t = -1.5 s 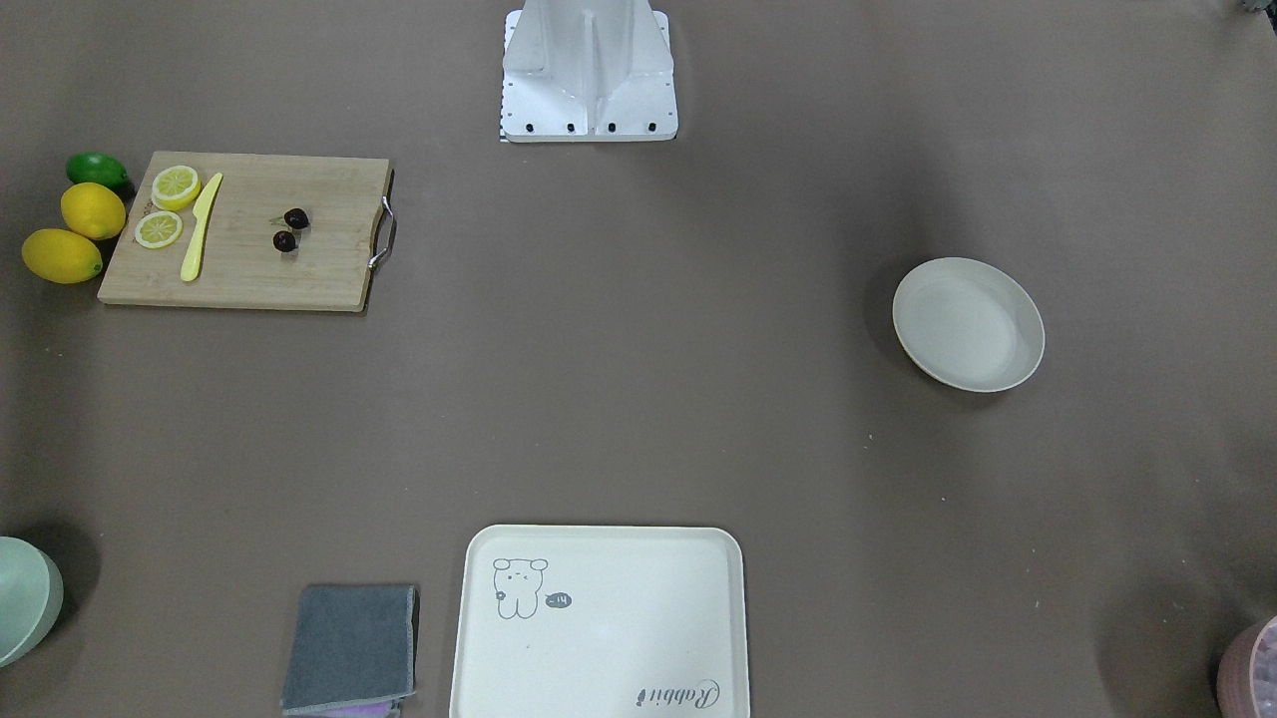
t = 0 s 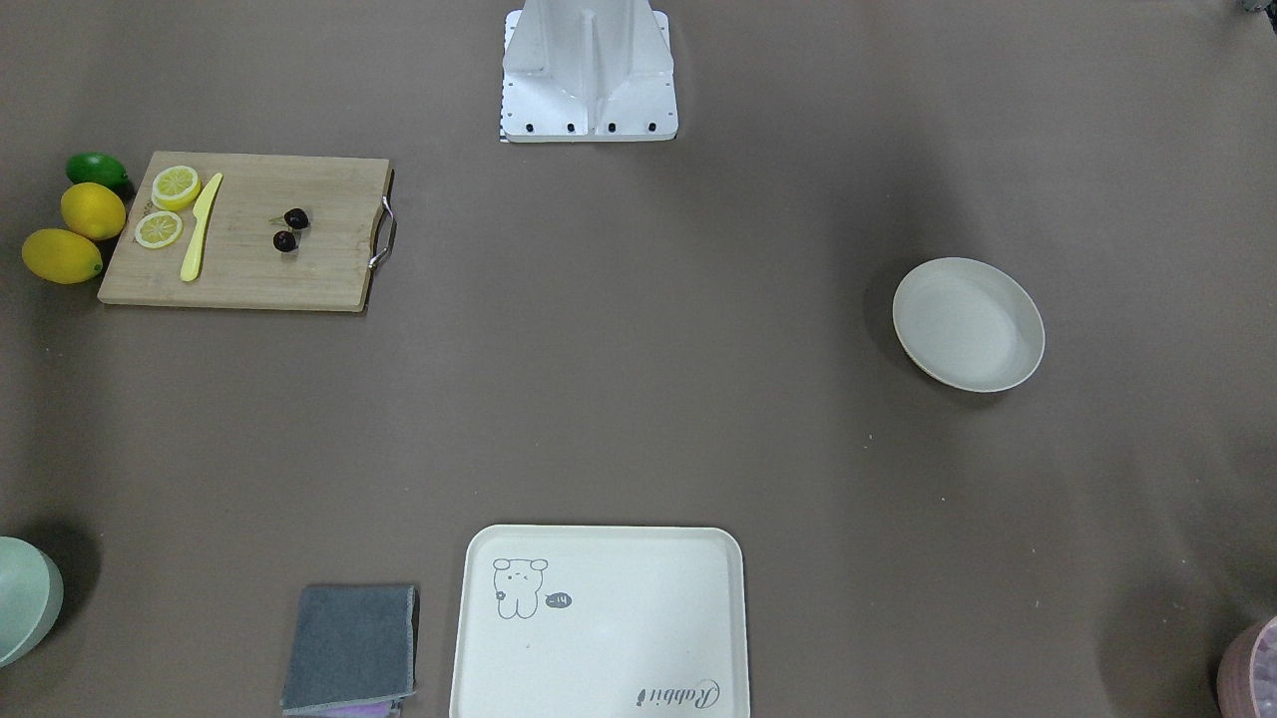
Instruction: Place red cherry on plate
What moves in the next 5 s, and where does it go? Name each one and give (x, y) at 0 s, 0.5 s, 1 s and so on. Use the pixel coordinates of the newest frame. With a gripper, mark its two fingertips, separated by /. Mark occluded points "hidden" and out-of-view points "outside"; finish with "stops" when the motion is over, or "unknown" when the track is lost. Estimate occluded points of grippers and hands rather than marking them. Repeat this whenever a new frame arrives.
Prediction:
round cream plate: (968, 325) (968, 325) (968, 325) (968, 325) (968, 325) (968, 325) (968, 325) (966, 326) (962, 328) (955, 328) (942, 327)
robot's left gripper: outside outside/(1253, 244) (1214, 270)/(1161, 251) (1163, 303)/(1113, 286) (1103, 332)/(1053, 319) (1077, 339)/(1027, 326) (1075, 344)/(1028, 329) (1064, 348)/(1023, 337) (1034, 349)/(1011, 342) (1023, 340)/(1020, 339) (1014, 337)/(1011, 336)

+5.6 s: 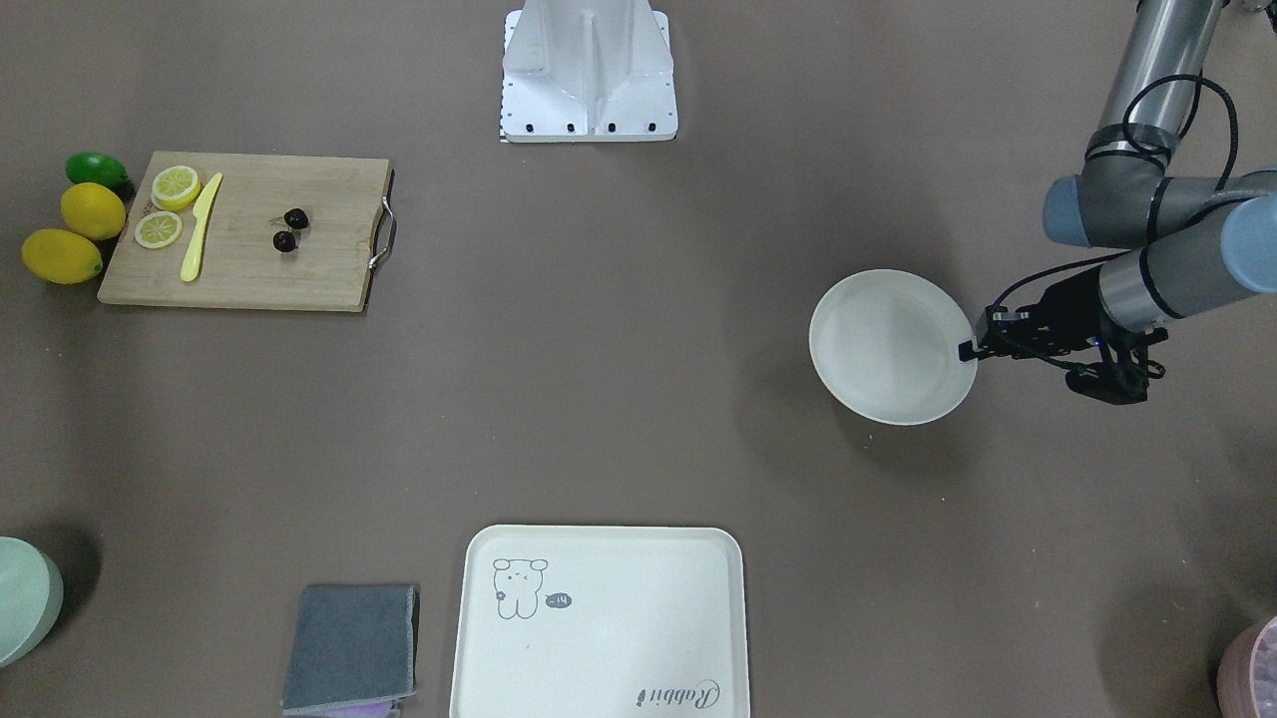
round cream plate: (894, 347) (768, 354) (676, 357) (648, 352) (619, 347) (601, 343) stops
robot's left gripper: (941, 360)/(938, 359) (827, 360)/(824, 359) (736, 360)/(733, 360) (690, 349)/(687, 348) (683, 341)/(676, 340) (705, 341)/(660, 335) (805, 367)/(745, 359) (956, 385)/(897, 372) (1025, 378)/(970, 363) (1059, 372)/(1004, 358) (1074, 368)/(1019, 354)
robot's right gripper: outside outside outside outside outside outside outside (59, 291)/outside (120, 208)/(35, 225) (198, 185)/(111, 195) (252, 209)/(173, 215)

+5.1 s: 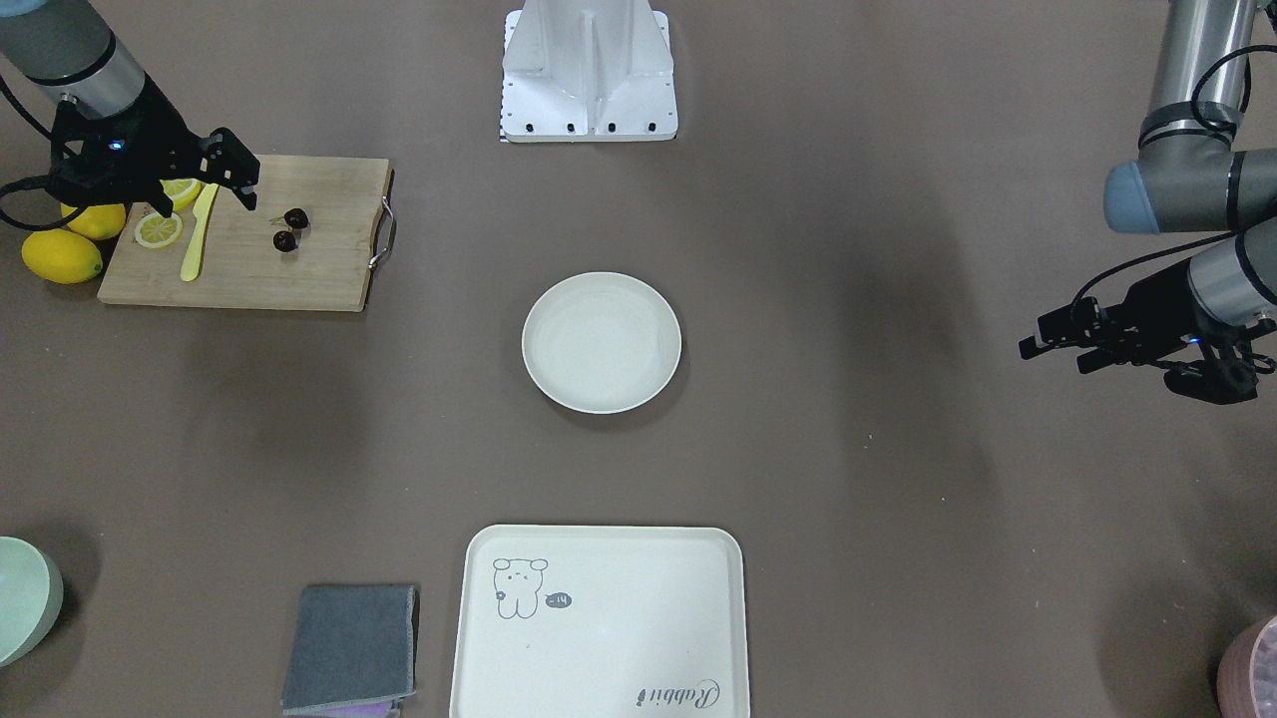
robot's left gripper: (1075, 367)/(1020, 353) (1080, 364)/(1026, 351) (1099, 359)/(1046, 347) (1107, 357)/(1054, 346) (1108, 355)/(1055, 343) (1107, 354)/(1053, 342) (1106, 353)/(1052, 340) (1106, 346)/(1051, 332) (1122, 337)/(1069, 325) (1140, 312)/(1087, 302) (1144, 297)/(1093, 289)
robot's right gripper: (256, 213)/(179, 219) (287, 231)/(218, 233) (309, 235)/(244, 236) (319, 245)/(265, 246) (311, 250)/(272, 250) (299, 254)/(285, 255) (294, 247)/(280, 247) (304, 227)/(287, 228) (405, 237)/(386, 237) (538, 256)/(521, 257) (601, 305)/(586, 306)

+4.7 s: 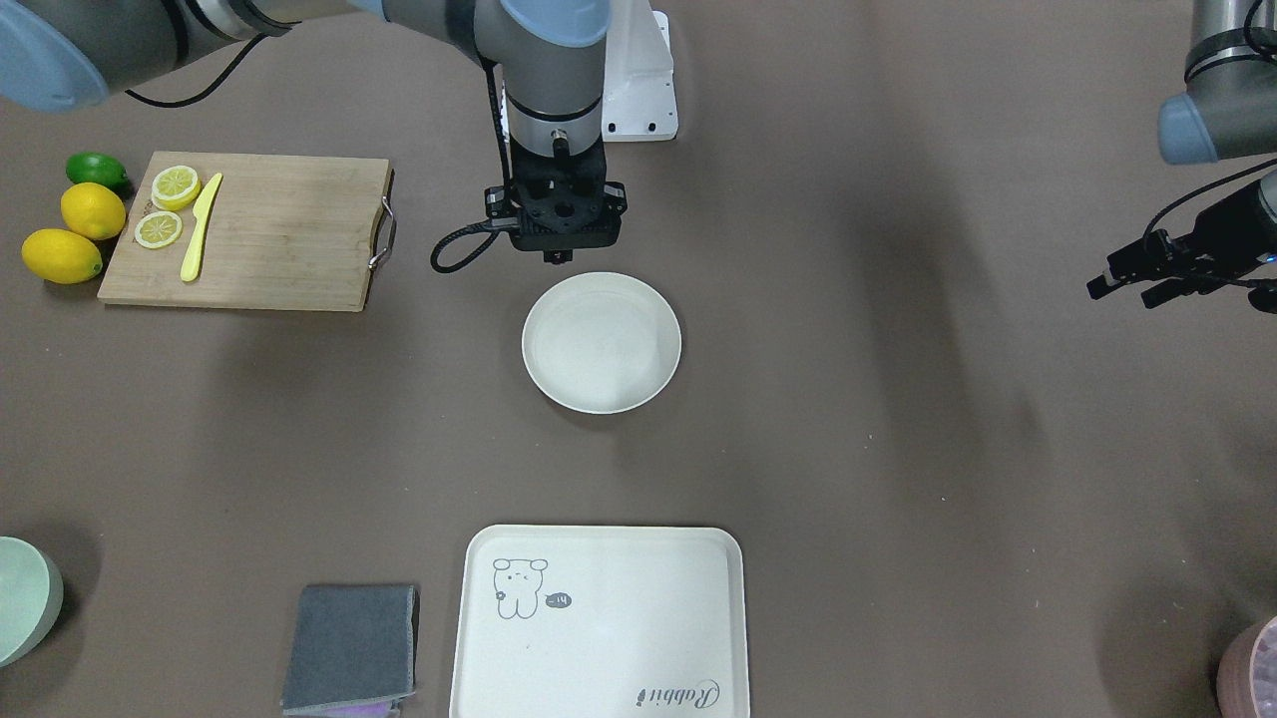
robot's left gripper: (1142, 305)/(1090, 295) (1146, 295)/(1094, 287) (1147, 291)/(1096, 285) (1144, 290)/(1093, 284) (1140, 288)/(1090, 283) (1139, 288)/(1088, 282) (1141, 286)/(1091, 280) (1173, 290)/(1124, 285) (1195, 290)/(1146, 288) (1222, 288)/(1174, 286) (1244, 268)/(1195, 266)
robot's right gripper: (566, 265)/(550, 266) (605, 318)/(591, 319) (599, 342)/(585, 342) (591, 353)/(573, 354) (626, 337)/(562, 343) (630, 288)/(552, 294) (533, 257)/(445, 261) (280, 309)/(177, 307) (33, 334)/outside outside outside

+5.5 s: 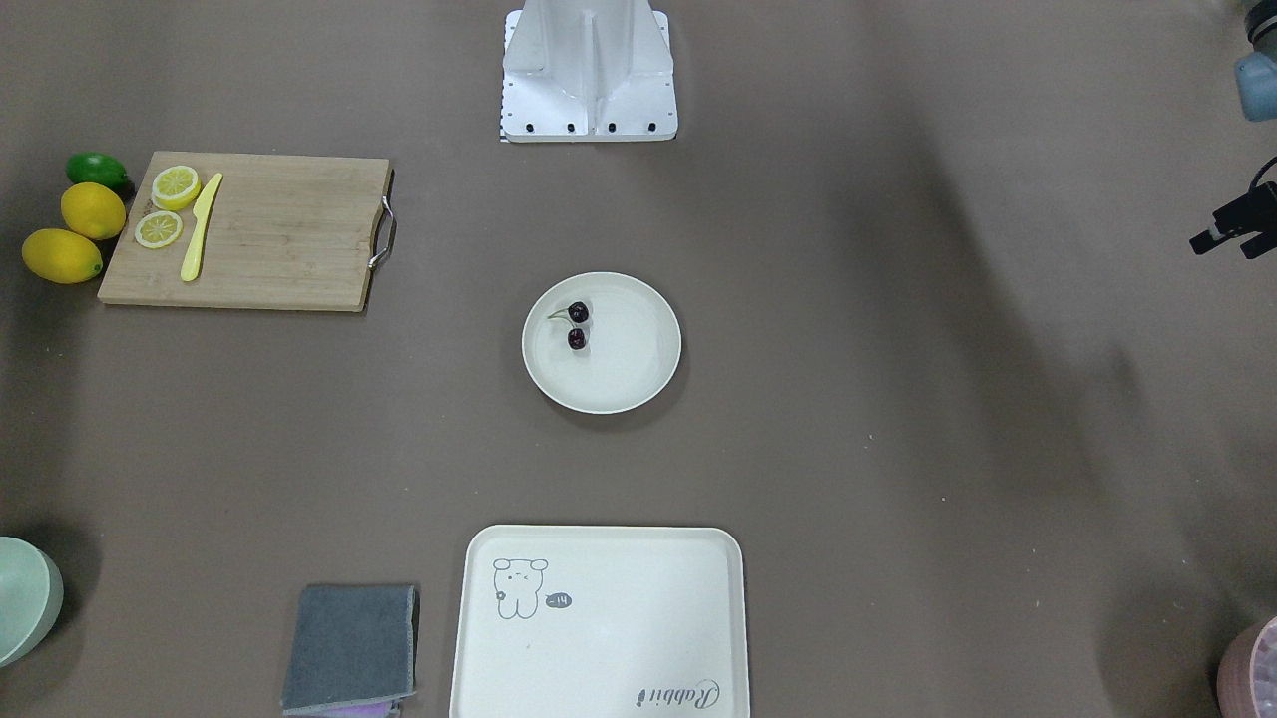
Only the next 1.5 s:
robot's left gripper: (1244, 254)/(1195, 249) (1253, 253)/(1205, 249) outside/(1231, 248) outside/(1233, 248)

